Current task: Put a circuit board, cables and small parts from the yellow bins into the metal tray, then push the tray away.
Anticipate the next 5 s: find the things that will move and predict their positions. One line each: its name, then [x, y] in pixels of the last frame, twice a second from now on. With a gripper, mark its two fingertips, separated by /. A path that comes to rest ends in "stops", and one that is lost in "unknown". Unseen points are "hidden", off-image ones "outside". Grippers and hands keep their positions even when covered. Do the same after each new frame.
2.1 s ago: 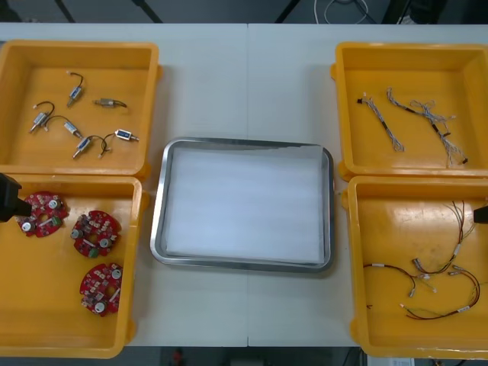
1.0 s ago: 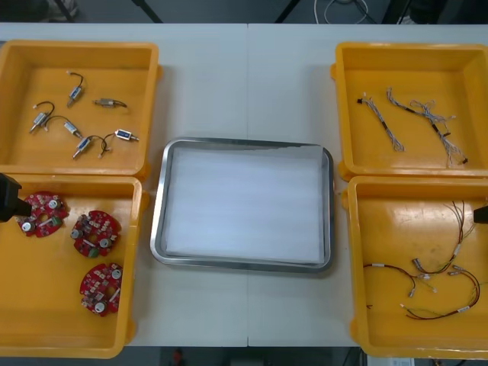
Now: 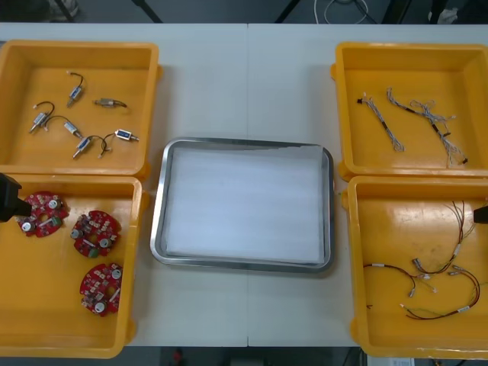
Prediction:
robot's left gripper: [30, 212]/outside [30, 212]/outside [30, 212]/outside [30, 212]/outside [30, 212]/outside [30, 212]/outside [30, 212]/outside [27, 219]/outside [22, 220]/outside [33, 223]/[9, 226] [42, 227]/[18, 229]
robot's right gripper: [474, 219]/outside [474, 219]/outside [474, 219]/outside [474, 219]/outside [474, 219]/outside [474, 219]/outside [474, 219]/outside [476, 217]/outside [484, 260]/outside [477, 268]/outside [449, 282]/[471, 305]

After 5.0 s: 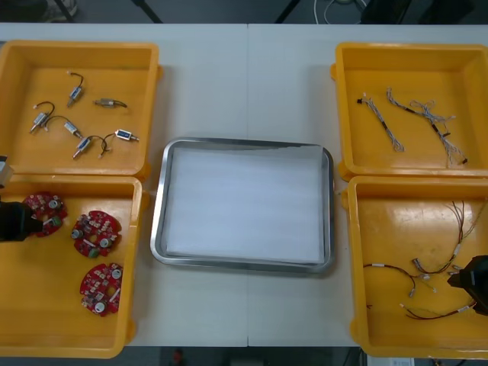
red round circuit board: [42, 214] [42, 214] [42, 214] [42, 215] [30, 215] [37, 209] [98, 197] [159, 185] [192, 204] [199, 215] [199, 217]
red, black and yellow cable: [451, 298] [451, 298] [451, 298] [451, 298] [450, 298] [454, 295] [467, 285] [480, 274] [471, 229] [447, 206] [441, 201]
robot's left gripper: [42, 227]/[18, 229] [43, 229]/[19, 231] [45, 229]/[22, 230] [37, 229]/[29, 229] [22, 236]/[14, 236] outside [83, 209]/[74, 209] [146, 201]/[138, 200] [185, 219]/[178, 217] [190, 228]/[183, 226] [198, 232]/[175, 223]
robot's right gripper: [449, 282]/[471, 305] [440, 283]/[459, 306] [431, 298]/[448, 322] [432, 300]/[450, 324] [440, 310]/[443, 313] [443, 307]/[443, 307] [466, 290]/[466, 290] outside outside [454, 208]/[454, 208] [453, 204]/[453, 204]

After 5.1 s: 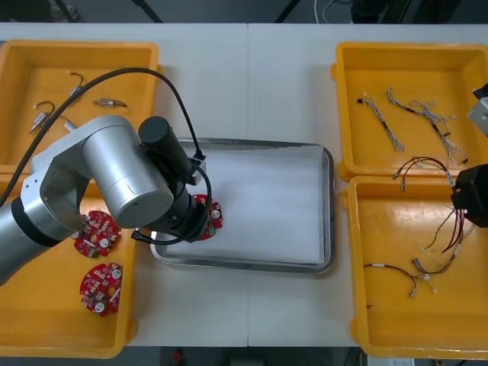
red, black and yellow cable: [441, 201] [441, 197] [390, 197] [338, 196] [296, 209] [280, 217] stops
robot's left gripper: [198, 231]/[176, 223] [179, 210]/[154, 203] [142, 161]/[118, 154] [98, 134]/[74, 130] [59, 118]/[39, 110] [47, 110]/[27, 99] [47, 116]/[28, 104] [42, 120]/[22, 110] [46, 126]/[27, 115] [48, 126]/[35, 119] [46, 127]/[41, 124]
robot's right gripper: [453, 203]/[454, 203] [454, 200]/[454, 200] [398, 194]/[399, 194] [336, 186]/[336, 186] [301, 205]/[301, 205] [290, 225]/[290, 225] [289, 234]/[289, 233] [285, 245]/[291, 220] [293, 224]/[304, 200] [305, 175]/[322, 152] [364, 130]/[387, 112]

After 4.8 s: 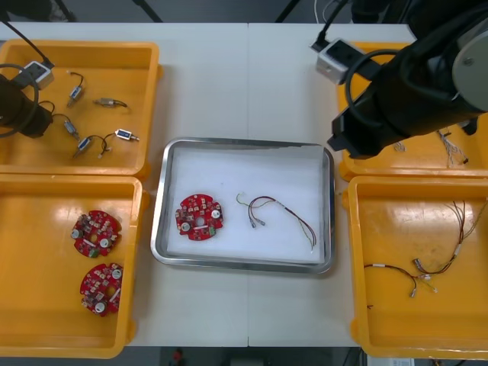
small silver solenoid with wire: [42, 117] [45, 111] [48, 104] [54, 98] [98, 117] [142, 136] [186, 155] [192, 165] [194, 169] stops
robot's left gripper: [45, 124]/[40, 121] [49, 118]/[44, 116] [49, 110]/[44, 107] [59, 103]/[52, 101] [113, 107]/[107, 104] [167, 138]/[160, 135] [190, 163]/[184, 160] [197, 175]/[192, 173] [204, 181]/[185, 171] [203, 179]/[182, 168] [172, 134]/[147, 128]
robot's right gripper: [333, 145]/[353, 125] [400, 112]/[425, 100] [435, 117]/[462, 110] [460, 126]/[484, 117] [456, 128]/[479, 120] [453, 127]/[475, 120] [444, 140]/[465, 133] [432, 143]/[453, 136] [432, 146]/[452, 139] [438, 144]/[445, 142] [443, 144]/[444, 144]

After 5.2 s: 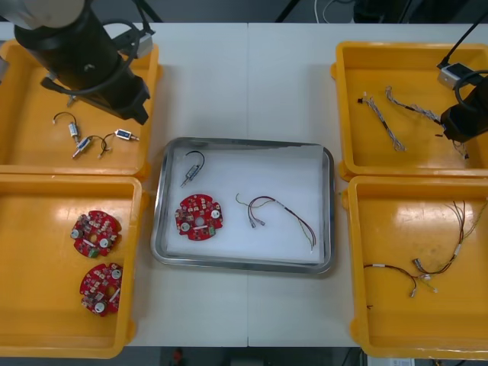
white and blue cable: [443, 128] [451, 121] [432, 92] [382, 94] [330, 124] [286, 160] [269, 178] stops
small silver solenoid with wire: [75, 90] [75, 90] hidden [75, 90] [75, 90] [75, 90] [75, 92] [73, 95] [63, 91] [74, 78] [97, 78]
robot's left gripper: [144, 121]/[123, 112] [107, 99]/[86, 92] [90, 96]/[71, 85] [78, 95]/[58, 86] [86, 101]/[66, 93] [90, 99]/[71, 92] [83, 97]/[76, 95] [79, 107]/[73, 105] [67, 95]/[60, 93] [81, 82]/[74, 80] [95, 85]/[88, 81]
robot's right gripper: [447, 136]/[447, 136] [457, 126]/[457, 126] [447, 95]/[447, 94] [393, 90]/[393, 90] [320, 129]/[321, 129] [288, 166]/[288, 165] [276, 179]/[275, 179] [279, 172]/[279, 172] [280, 181]/[278, 163] [287, 198]/[285, 174] [312, 164]/[317, 137]

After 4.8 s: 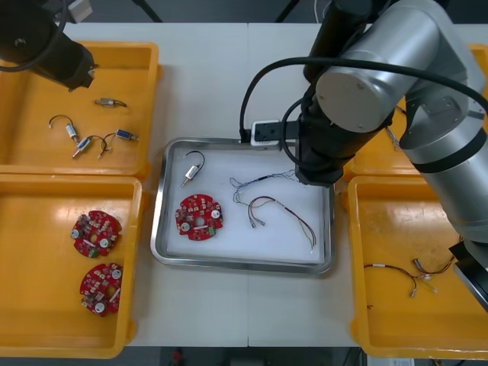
small silver solenoid with wire: [80, 76] [121, 81] [189, 140] [205, 163] [207, 170] stops
robot's left gripper: [89, 84]/[82, 81] [129, 89]/[121, 87] [196, 147]/[189, 144] [214, 172]/[208, 169] [217, 176]/[209, 173] [224, 178]/[203, 169] [211, 160]/[188, 151] [138, 142]/[111, 135] [65, 159]/[39, 153] [30, 196]/[2, 192] [19, 223]/outside
robot's right gripper: [302, 180]/[303, 154] [345, 159]/[359, 135] [405, 179]/[429, 168] [467, 209]/outside [472, 221]/outside [466, 223]/outside [446, 231]/[477, 229] [411, 232]/[437, 219] [355, 241]/[372, 217] [295, 237]/[302, 208] [262, 262]/[264, 234]

